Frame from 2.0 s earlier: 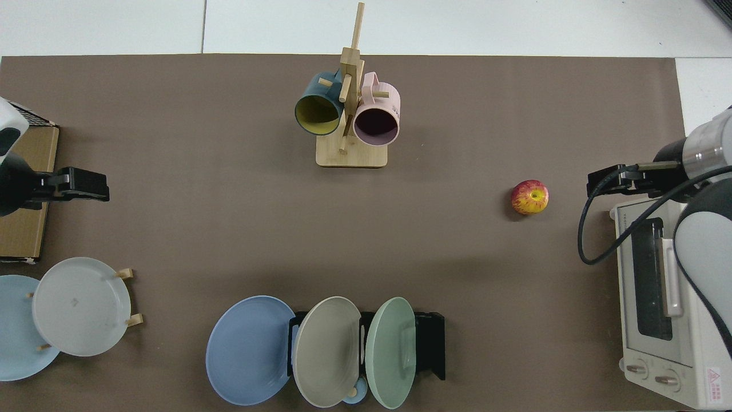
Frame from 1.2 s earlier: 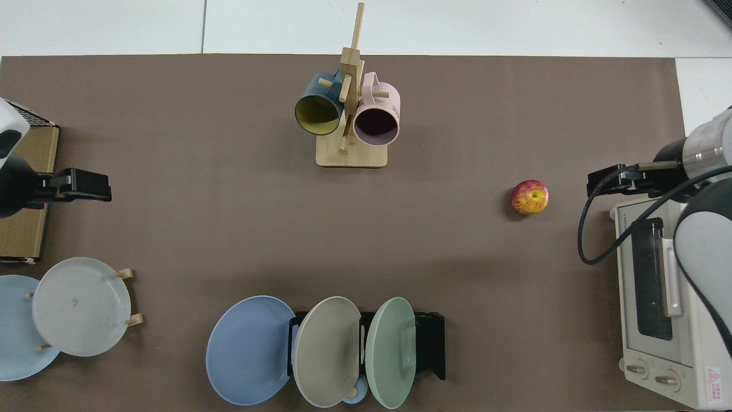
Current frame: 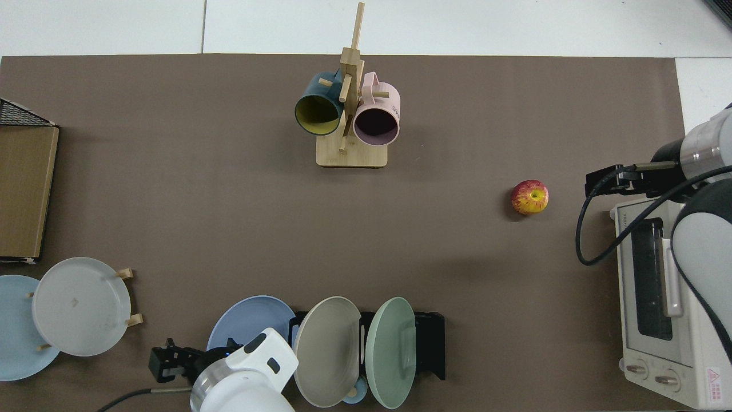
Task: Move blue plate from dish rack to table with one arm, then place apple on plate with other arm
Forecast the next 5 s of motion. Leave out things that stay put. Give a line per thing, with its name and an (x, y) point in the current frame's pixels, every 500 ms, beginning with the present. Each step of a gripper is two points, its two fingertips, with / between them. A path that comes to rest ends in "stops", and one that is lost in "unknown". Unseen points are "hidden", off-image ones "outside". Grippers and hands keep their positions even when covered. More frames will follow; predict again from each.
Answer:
blue plate: (252, 350) (252, 350) (252, 350) (252, 350) (253, 349) (253, 344) (248, 339) (230, 341) (209, 301) (243, 218) (308, 219)
red-yellow apple: (530, 197) (530, 197) (530, 197) (530, 197) (530, 197) (530, 197) (530, 196) (540, 185) (584, 187) (581, 200) (580, 208)
robot's left gripper: (226, 345)/(169, 346) (231, 341)/(178, 350) (237, 339)/(187, 346) (230, 340)/(192, 344) (219, 338)/(197, 340) (212, 338)/(206, 338) (207, 335)/(201, 335) (197, 344)/(193, 345) (166, 308)/(161, 309) (193, 213)/(189, 214) (268, 216)/(265, 216)
robot's right gripper: (648, 192)/(591, 191) (657, 172)/(599, 171) (639, 150)/(583, 149) (580, 147)/(532, 144) (554, 181)/(513, 178) (550, 200)/(511, 198) (544, 201)/(514, 197) (553, 188)/(521, 184) (599, 187)/(561, 183) (596, 202)/(558, 199) (594, 208)/(557, 205)

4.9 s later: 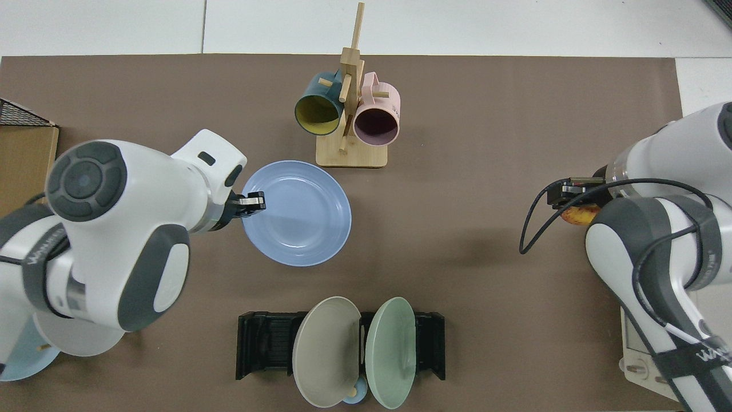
blue plate: (296, 213) (345, 239) (353, 244) (358, 246) stops
red-yellow apple: (580, 207) (582, 212) (582, 212) (577, 210) (562, 207) (547, 205) (478, 209) hidden hidden (359, 228) (359, 228)
robot's left gripper: (245, 211)/(241, 211) (303, 235)/(300, 236) (313, 241)/(310, 241) (321, 244)/(319, 245) (324, 247)/(308, 248) (273, 227)/(227, 227) (158, 217)/(98, 215) (91, 219)/(27, 216) (106, 211)/(45, 209) (112, 213)/(48, 207) (132, 216)/(68, 207)
robot's right gripper: (595, 208)/(557, 204) (594, 213)/(557, 209) (594, 213)/(557, 210) (593, 213)/(556, 209) (568, 207)/(530, 204) (564, 207)/(527, 203) (496, 208)/(458, 201) (405, 230)/(370, 221) (369, 239)/(340, 230) (386, 232)/(345, 221) (534, 174)/(485, 169)

